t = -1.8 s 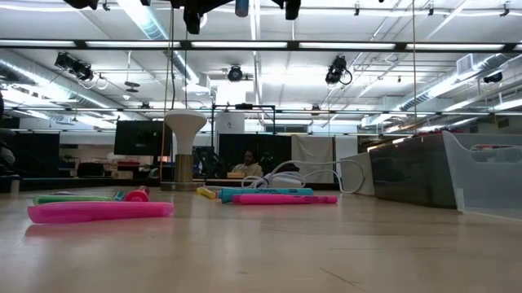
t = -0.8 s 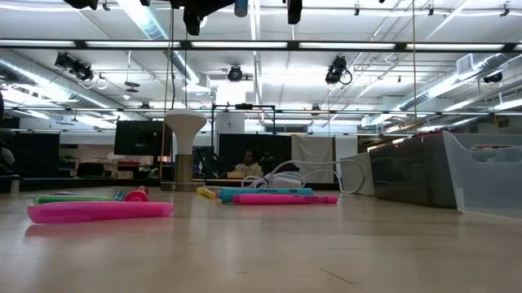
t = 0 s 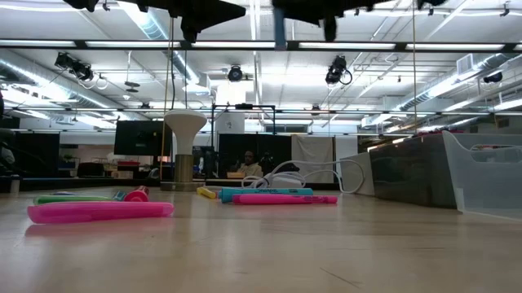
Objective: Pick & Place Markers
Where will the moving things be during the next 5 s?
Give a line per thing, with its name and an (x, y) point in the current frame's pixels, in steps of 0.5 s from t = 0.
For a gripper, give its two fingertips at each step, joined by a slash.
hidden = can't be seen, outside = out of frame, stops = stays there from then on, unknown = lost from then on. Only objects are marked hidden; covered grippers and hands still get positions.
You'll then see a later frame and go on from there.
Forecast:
light blue marker: (279, 20) (340, 39) (374, 66) (375, 72) (369, 88) (368, 105) hidden hidden hidden hidden hidden
robot's right gripper: (275, 3)/(276, 7) (334, 34)/(335, 36) (371, 61)/(373, 63) (364, 62)/(367, 63) (365, 84)/(368, 85) (357, 114)/(359, 114) (373, 151)/(376, 152) (384, 168)/(386, 168) (386, 183)/(389, 183) (382, 183)/(387, 183) (374, 183)/(386, 182)

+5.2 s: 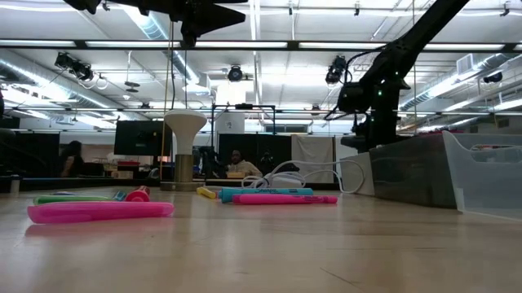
robot's left gripper: (246, 17)/outside (246, 18)/outside (246, 18)/outside (246, 18)/outside (238, 36)/(238, 12) (199, 89)/(193, 69) (164, 81)/(145, 73) (158, 70)/(124, 69) (166, 98)/(129, 99) (174, 102)/(136, 101) (168, 140)/(130, 142)
robot's right gripper: (372, 176)/(383, 176) (361, 119)/(370, 119) (349, 92)/(359, 93) (345, 75)/(352, 83) (341, 31)/(343, 47) (342, 30)/(342, 46) (342, 31)/(343, 47) stops

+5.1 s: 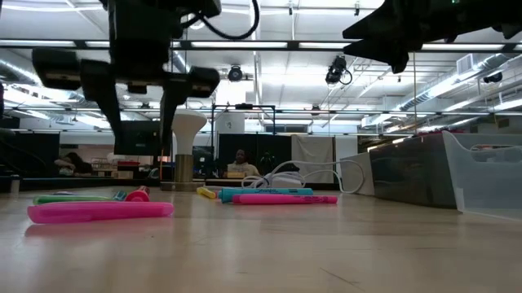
reddish pink marker: (138, 195) (139, 195) (138, 196) (165, 189) (217, 135) (262, 64) (263, 39) (270, 14) (284, 6) (288, 4) (289, 4)
slim teal highlighter: (117, 196) (103, 196) (87, 196) (79, 195) stops
purple highlighter: (65, 195) (62, 195) (56, 195) stops
robot's left gripper: (164, 149)/(125, 151) (162, 189)/(124, 191) (156, 203)/(121, 205) (150, 203)/(136, 204) (202, 150)/(192, 152) (261, 80)/(256, 78) (268, 64)/(268, 59) (271, 39)/(272, 33) (288, 20)/(290, 14) (293, 16)/(294, 10) (293, 16)/(294, 11)
robot's right gripper: (342, 35)/(343, 50) (343, 37)/(343, 51) (343, 39)/(344, 53) (343, 39)/(344, 53) (343, 38)/(343, 51) (342, 32)/(342, 45) (342, 33)/(342, 46) (341, 15)/(340, 30) outside/(312, 2) outside/(281, 2) outside/(280, 5)

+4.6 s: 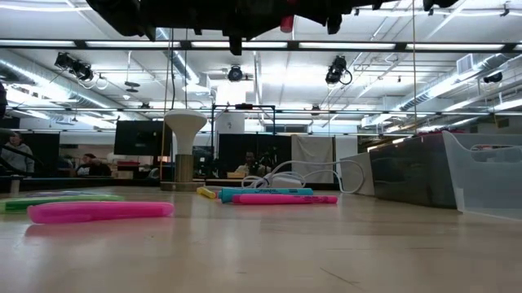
reddish pink marker: (289, 4) (289, 4) (295, 3) (309, 5) (339, 20) (352, 53) (361, 78) (370, 102) (380, 126) (382, 150) hidden
robot's left gripper: (293, 16)/(294, 10) (293, 16)/(294, 11) (292, 21)/(295, 9) (291, 26)/(297, 4) (290, 33)/(296, 14) stops
robot's right gripper: outside/(281, 6) outside/(280, 4) outside outside/(302, 4) (331, 25)/(334, 27) (344, 62)/(347, 63) (349, 96)/(352, 97) (360, 111)/(364, 112) (379, 133)/(383, 134) (389, 158)/(392, 158) (394, 176)/(398, 176)

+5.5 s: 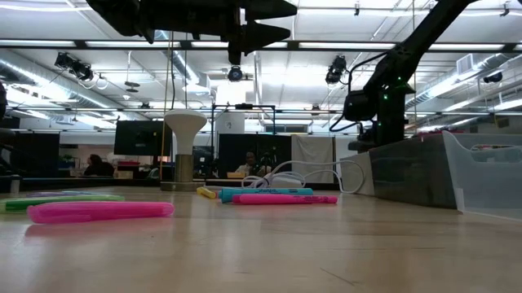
robot's left gripper: (290, 33)/(296, 12) (290, 34)/(296, 13) (290, 34)/(296, 13) (290, 35)/(296, 15) (290, 43)/(295, 23) (277, 75)/(283, 63) (235, 101)/(240, 91) (190, 114)/(192, 100) (136, 116)/(132, 103) (114, 117)/(103, 106) (110, 160)/(96, 160)
robot's right gripper: (383, 184)/(393, 184) (367, 176)/(378, 177) (343, 124)/(352, 125) (321, 74)/(324, 83) (321, 38)/(320, 50) (321, 38)/(320, 50) (321, 37)/(320, 50) (321, 38)/(320, 50) (321, 38)/(320, 50) (322, 40)/(320, 52) (322, 43)/(321, 55)

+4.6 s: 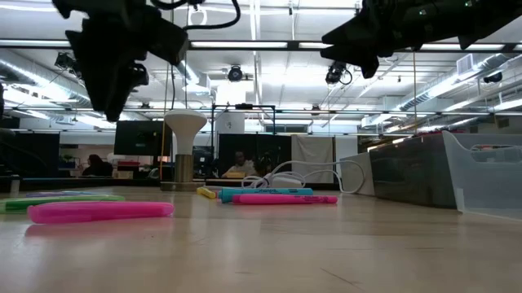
slim teal highlighter: (79, 195) (79, 195) (79, 195) (84, 197) (89, 198) (104, 192) (158, 162) (203, 124) (243, 90) (265, 70) (278, 54)
robot's left gripper: (112, 122)/(99, 112) (116, 166)/(102, 167) (112, 182)/(90, 185) (112, 198)/(89, 205) (107, 205)/(88, 210) (113, 200)/(109, 201) (170, 161)/(168, 162) (207, 128)/(206, 128) (250, 88)/(251, 87) (272, 67)/(273, 67) (277, 57)/(277, 59)
robot's right gripper: (322, 41)/(321, 53) (322, 43)/(321, 55) (323, 46)/(322, 57) (323, 46)/(322, 58) (324, 47)/(322, 58) (324, 47)/(322, 59) (324, 47)/(322, 59) (323, 44)/(322, 56) (322, 40)/(321, 52) (321, 33)/(320, 50) (323, 22)/(323, 45)

